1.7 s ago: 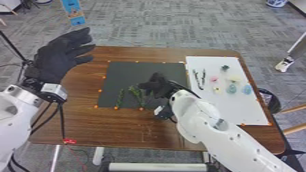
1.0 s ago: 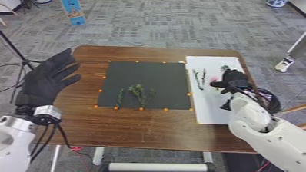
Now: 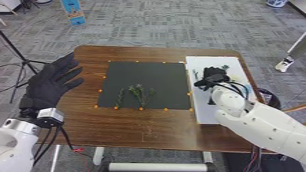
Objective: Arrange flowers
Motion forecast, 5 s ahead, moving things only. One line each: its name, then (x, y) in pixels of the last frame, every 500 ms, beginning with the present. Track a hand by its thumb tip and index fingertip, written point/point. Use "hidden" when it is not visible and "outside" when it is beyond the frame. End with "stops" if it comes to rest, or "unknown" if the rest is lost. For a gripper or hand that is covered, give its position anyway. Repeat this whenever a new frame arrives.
dark forked stem: (199, 79) hidden hidden hidden hidden hidden hidden hidden (164, 96) stops
left black-gloved robot hand: (83, 80)/(82, 69) (83, 81)/(82, 69) (84, 82)/(83, 70) (84, 82)/(83, 71) (84, 82)/(83, 71) (84, 82)/(84, 71) (84, 83)/(83, 72) (83, 84)/(83, 72) (83, 85)/(82, 73) (81, 85)/(80, 73) (78, 86)/(77, 74)
right black-gloved robot hand: (195, 85)/(203, 78) (190, 88)/(195, 82) (184, 93)/(186, 86) (175, 97)/(177, 90) (169, 98)/(171, 91) (163, 100)/(166, 93) (172, 94)/(176, 86) (185, 87)/(190, 77) (197, 79)/(205, 68) (206, 90)/(213, 80) (212, 96)/(219, 87)

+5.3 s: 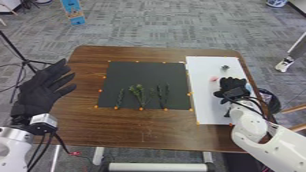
white flower: hidden hidden hidden hidden hidden hidden hidden (194, 76) (164, 79) (122, 84) (113, 85)
left black-gloved robot hand: (76, 86)/(75, 74) (74, 85)/(73, 74) (71, 84)/(70, 72) (69, 83)/(68, 71) (70, 83)/(68, 71) (70, 83)/(68, 71) (68, 81)/(66, 69) (65, 80)/(64, 67) (69, 68)/(69, 56) (76, 54)/(78, 42) (84, 50)/(85, 38)
right black-gloved robot hand: (214, 94)/(220, 86) (217, 91)/(221, 85) (214, 87)/(217, 81) (210, 83)/(213, 78) (212, 87)/(216, 80) (212, 89)/(216, 82) (203, 84)/(206, 77) (194, 79)/(196, 73) (161, 80)/(161, 74) (120, 85)/(118, 78) (111, 85)/(108, 79)

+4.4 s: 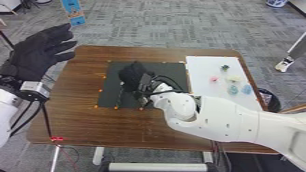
white flower: (124, 84) (115, 85) (105, 86) (101, 92) (103, 103) (105, 103) (104, 103) hidden hidden hidden (109, 100)
left black-gloved robot hand: (75, 54)/(76, 43) (82, 51)/(84, 39) (90, 47)/(91, 35) (95, 45)/(97, 32) (97, 43)/(99, 32) (86, 43)/(87, 31) (85, 53)/(86, 41) (85, 52)/(86, 40) (87, 52)/(87, 40) (86, 52)/(86, 40) (84, 54)/(84, 42)
right black-gloved robot hand: (122, 85)/(120, 78) (113, 85)/(110, 79) (103, 86)/(100, 80) (98, 87)/(94, 80) (99, 89)/(94, 81) (104, 87)/(99, 77) (103, 102)/(100, 97) (100, 105)/(98, 99) (98, 105)/(97, 100) (102, 104)/(101, 98) (105, 98)/(103, 90)

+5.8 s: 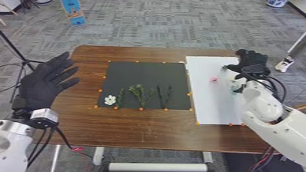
pale teal flower: (233, 90) (233, 90) (233, 90) (232, 89) hidden hidden (143, 70) (119, 76) hidden hidden hidden
left black-gloved robot hand: (78, 80)/(77, 68) (79, 81)/(78, 70) (79, 82)/(78, 70) (78, 81)/(77, 70) (75, 80)/(74, 68) (72, 78)/(70, 66) (74, 68)/(74, 57) (70, 58)/(70, 46) (77, 54)/(77, 42) (82, 51)/(83, 39) (85, 49)/(85, 38)
right black-gloved robot hand: (223, 67)/(237, 54) (234, 82)/(243, 70) (229, 89)/(237, 79) (223, 93)/(228, 84) (214, 86)/(216, 79) (205, 79)/(203, 73) (143, 72)/(139, 63) (118, 78)/(111, 68) (115, 79)/(108, 68) (112, 80)/(104, 69) (110, 81)/(103, 71)

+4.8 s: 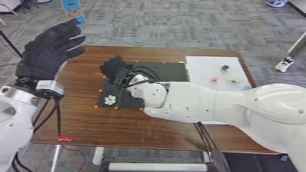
left black-gloved robot hand: (85, 49)/(85, 38) (85, 49)/(86, 38) (84, 49)/(85, 38) (84, 49)/(85, 38) (84, 49)/(84, 38) (83, 50)/(84, 38) (79, 54)/(80, 42) (78, 65)/(77, 54) (78, 75)/(77, 64) (79, 79)/(77, 67) (79, 80)/(78, 69)
right black-gloved robot hand: (109, 80)/(102, 70) (112, 82)/(105, 72) (114, 82)/(107, 73) (115, 83)/(109, 73) (117, 83)/(110, 73) (118, 83)/(111, 73) (122, 78)/(115, 66) (170, 69)/(170, 54) (222, 73)/(230, 58) (241, 85)/(248, 73) (246, 95)/(249, 84)

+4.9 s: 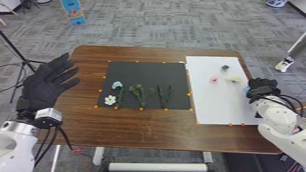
blue flower: (247, 89) (243, 90) (240, 90) (237, 90) (230, 88) (214, 84) (164, 69) (138, 74) (135, 79) (135, 83) (135, 86)
left black-gloved robot hand: (79, 80)/(78, 69) (79, 81)/(78, 69) (78, 80)/(77, 69) (77, 80)/(76, 69) (77, 80)/(76, 69) (77, 79)/(76, 68) (81, 72)/(80, 61) (82, 67)/(82, 56) (84, 65)/(84, 54) (86, 64)/(86, 54) (87, 64)/(87, 53)
right black-gloved robot hand: (247, 95)/(250, 85) (243, 94)/(245, 84) (240, 93)/(242, 83) (236, 92)/(239, 83) (230, 90)/(231, 80) (215, 85)/(215, 75) (165, 70)/(162, 60) (139, 74)/(134, 63) (134, 78)/(130, 67) (134, 81)/(129, 70) (134, 83)/(129, 72)

